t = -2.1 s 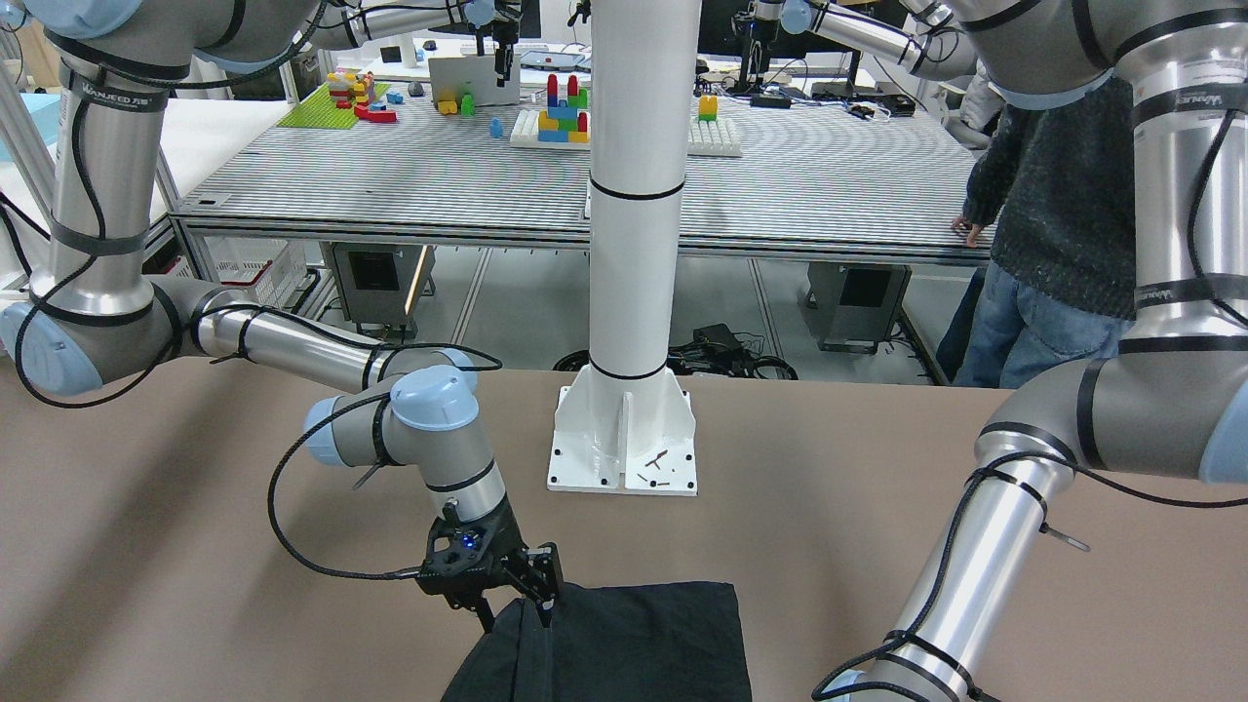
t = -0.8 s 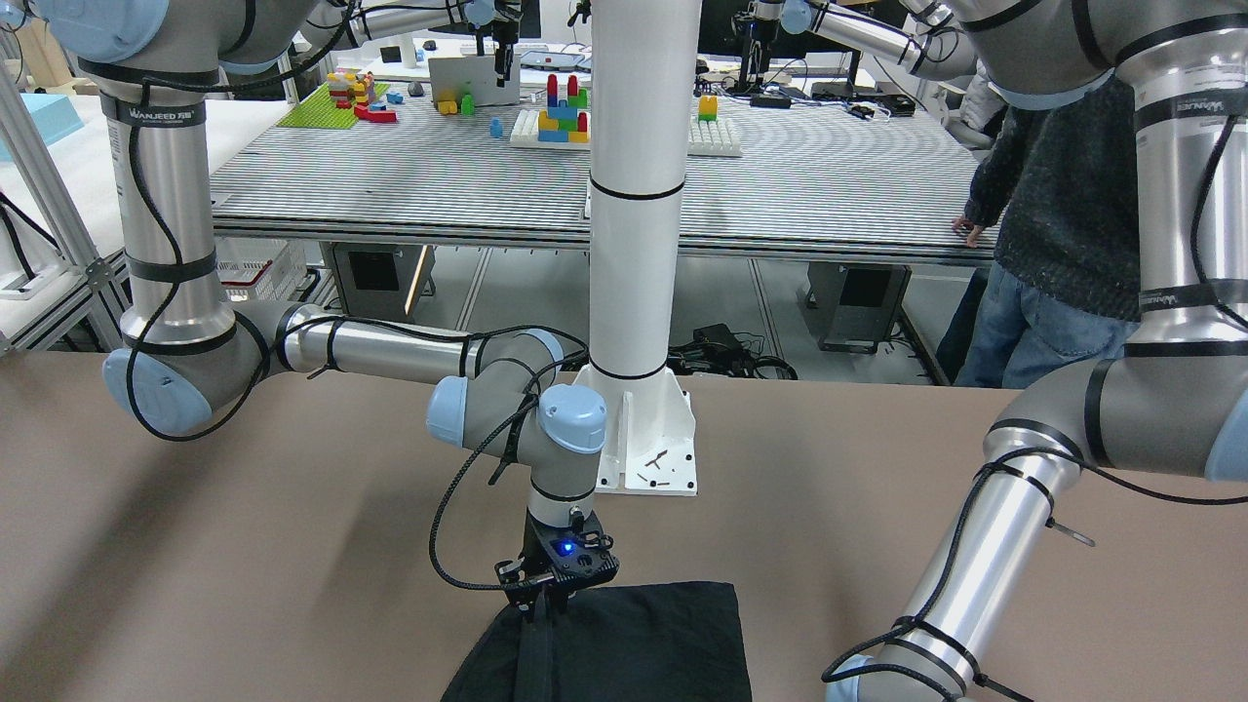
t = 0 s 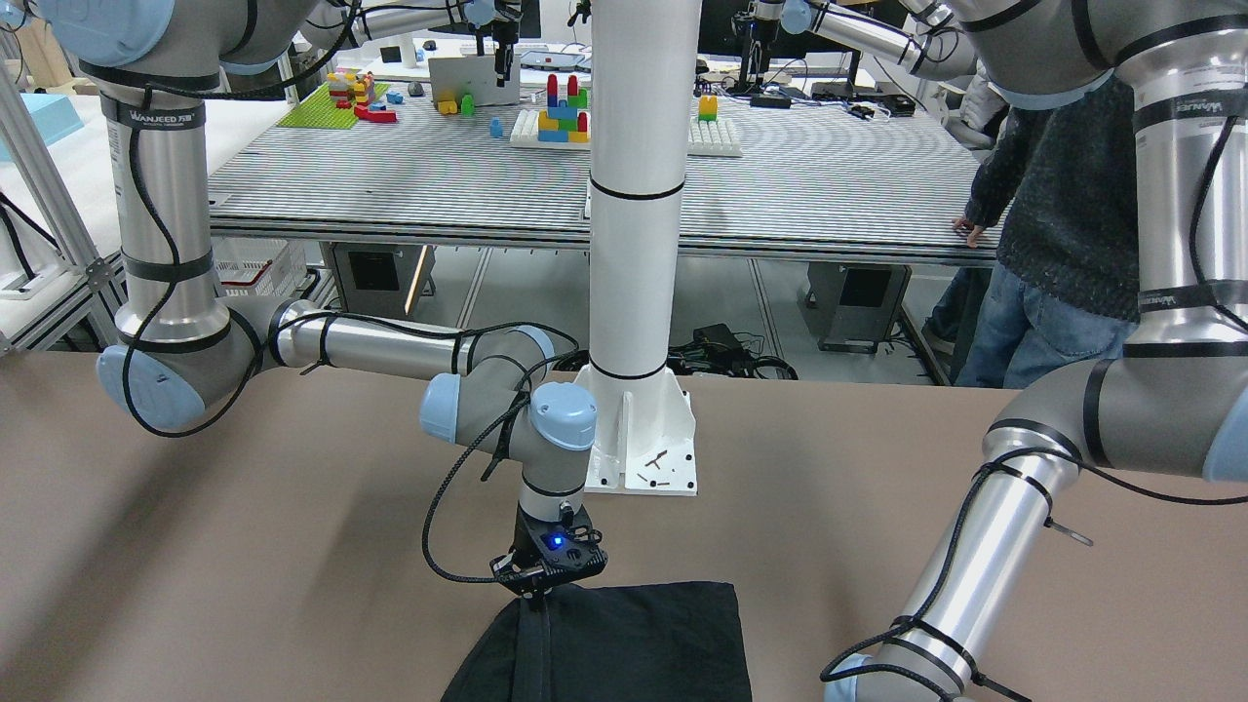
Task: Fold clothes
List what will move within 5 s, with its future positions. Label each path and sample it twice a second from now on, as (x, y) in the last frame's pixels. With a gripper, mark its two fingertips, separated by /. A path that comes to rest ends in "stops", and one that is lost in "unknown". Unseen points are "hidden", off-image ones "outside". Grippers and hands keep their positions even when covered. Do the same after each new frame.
black garment: (612, 647) (606, 645) (593, 642) (585, 640) (585, 640) (584, 639) (582, 638) (578, 636) (570, 632) stops
left gripper: (530, 604)/(542, 604) (504, 595)/(528, 591) (477, 595)/(522, 585) (468, 595)/(518, 584) (488, 595)/(514, 591) (493, 593)/(506, 593) (479, 591)/(490, 591) (463, 587)/(479, 585) (440, 582)/(477, 574) (427, 579)/(476, 567) outside

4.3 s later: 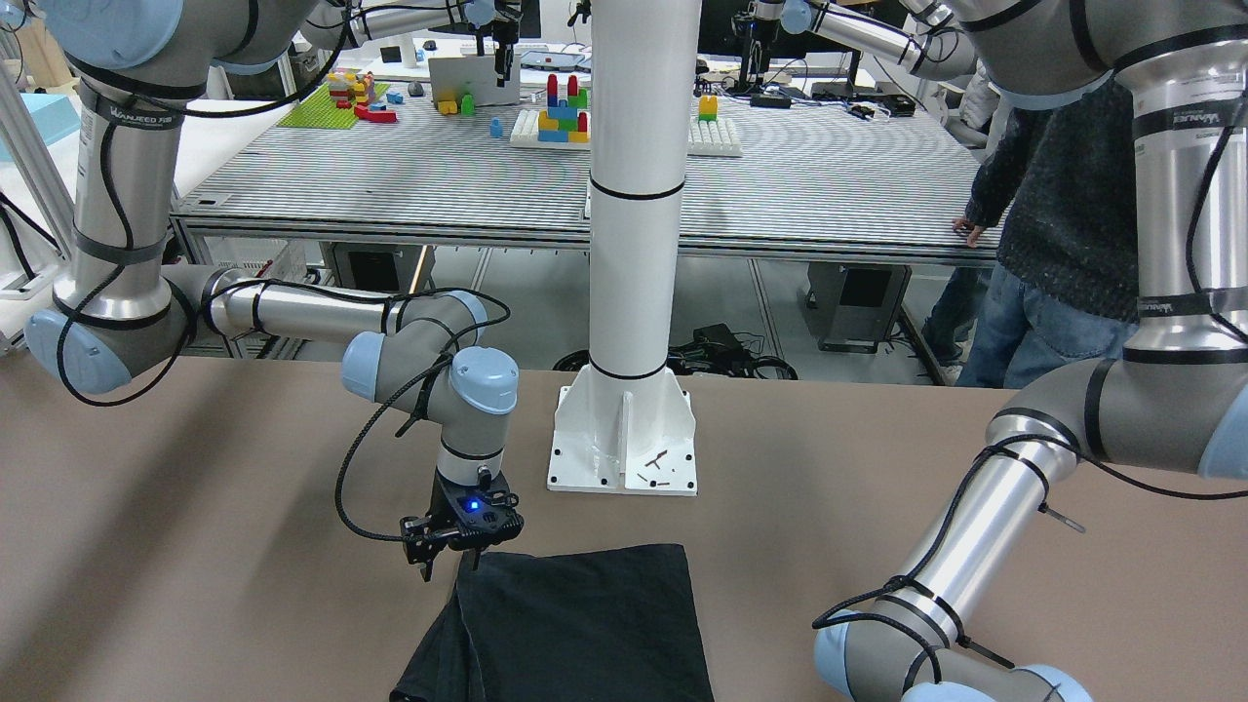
left gripper: (427, 579)/(476, 567) outside outside outside outside outside outside outside outside outside (452, 614)/(501, 640)

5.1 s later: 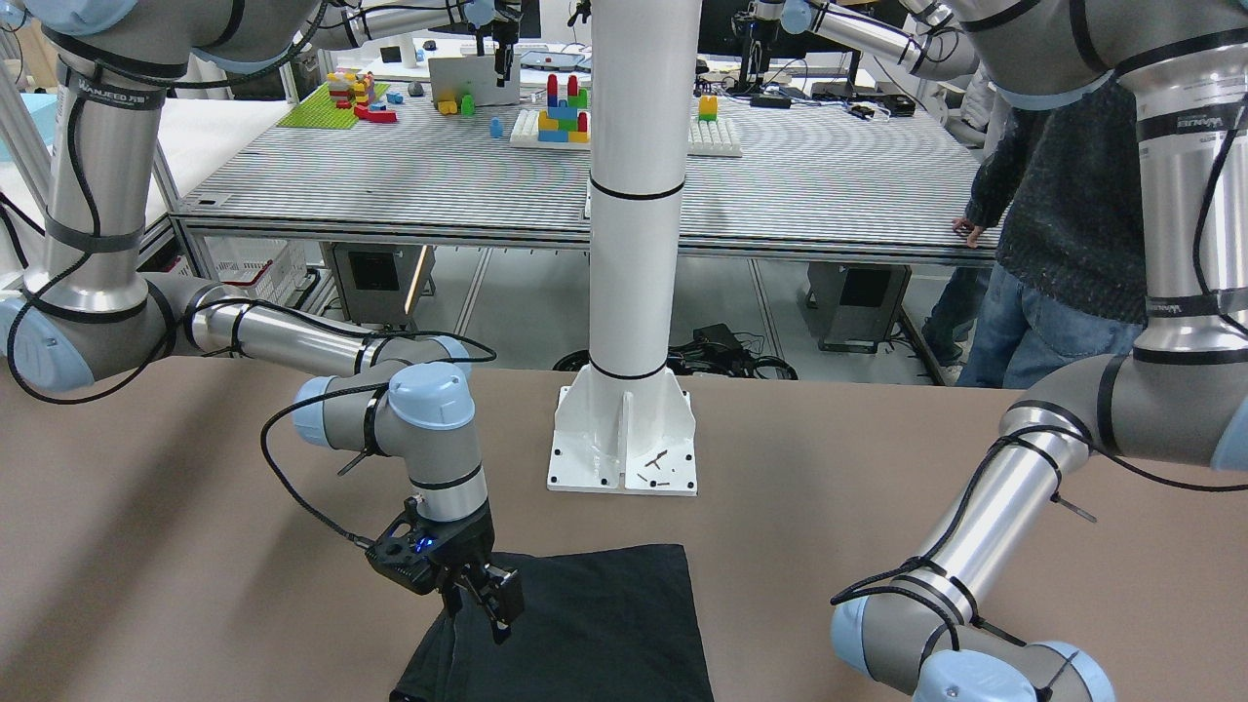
left gripper: (452, 614)/(501, 640) (458, 595)/(498, 616) (463, 576)/(494, 592) (471, 571)/(494, 581) (479, 568)/(495, 572) (488, 560)/(498, 560) (499, 535)/(509, 534) (507, 519)/(516, 517) stops
right gripper: outside outside outside outside outside outside outside (715, 682)/(761, 685) (705, 632)/(740, 638) (696, 583)/(719, 590) (689, 542)/(702, 552)

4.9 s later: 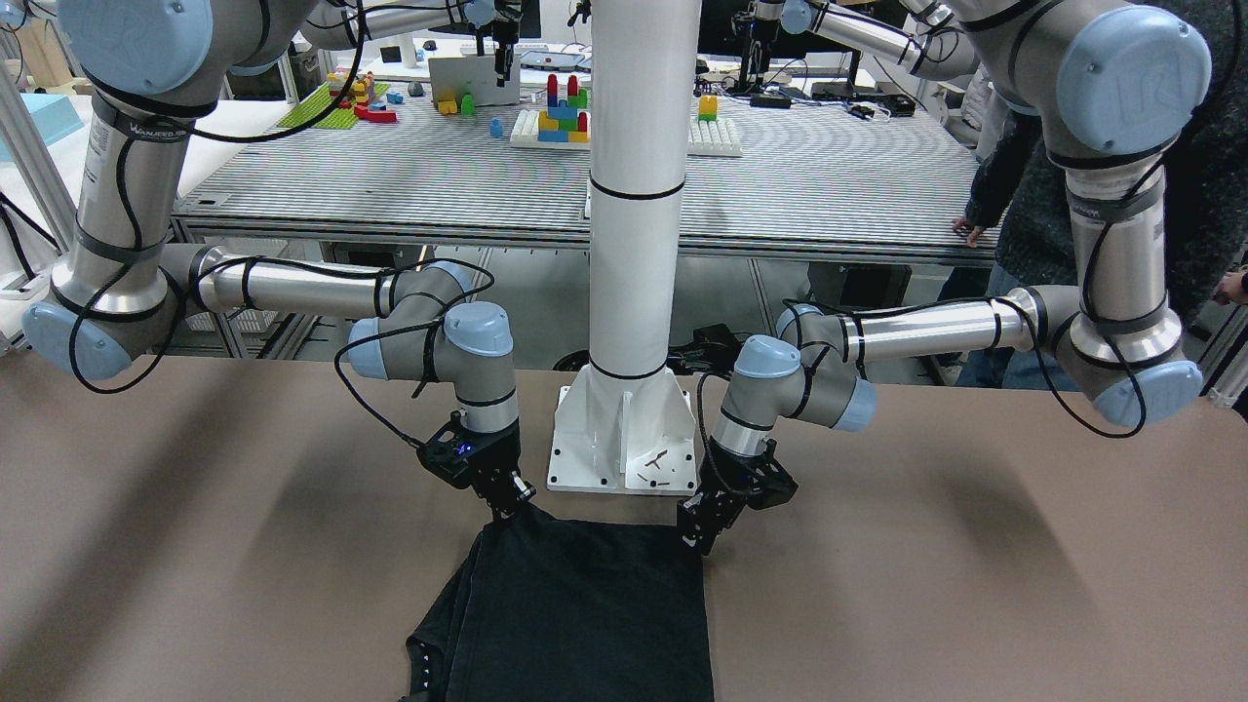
black garment: (573, 614) (572, 611) (570, 608) (554, 618) (512, 647) (471, 677) (441, 698) stops
left gripper: (503, 521)/(513, 519) (494, 528)/(504, 526) (485, 535)/(495, 534) (480, 540)/(489, 538) outside outside outside outside outside outside outside
right gripper: (688, 544)/(702, 554) (690, 537)/(701, 544) (691, 529)/(700, 534) (692, 525)/(700, 528) outside outside outside outside outside outside outside

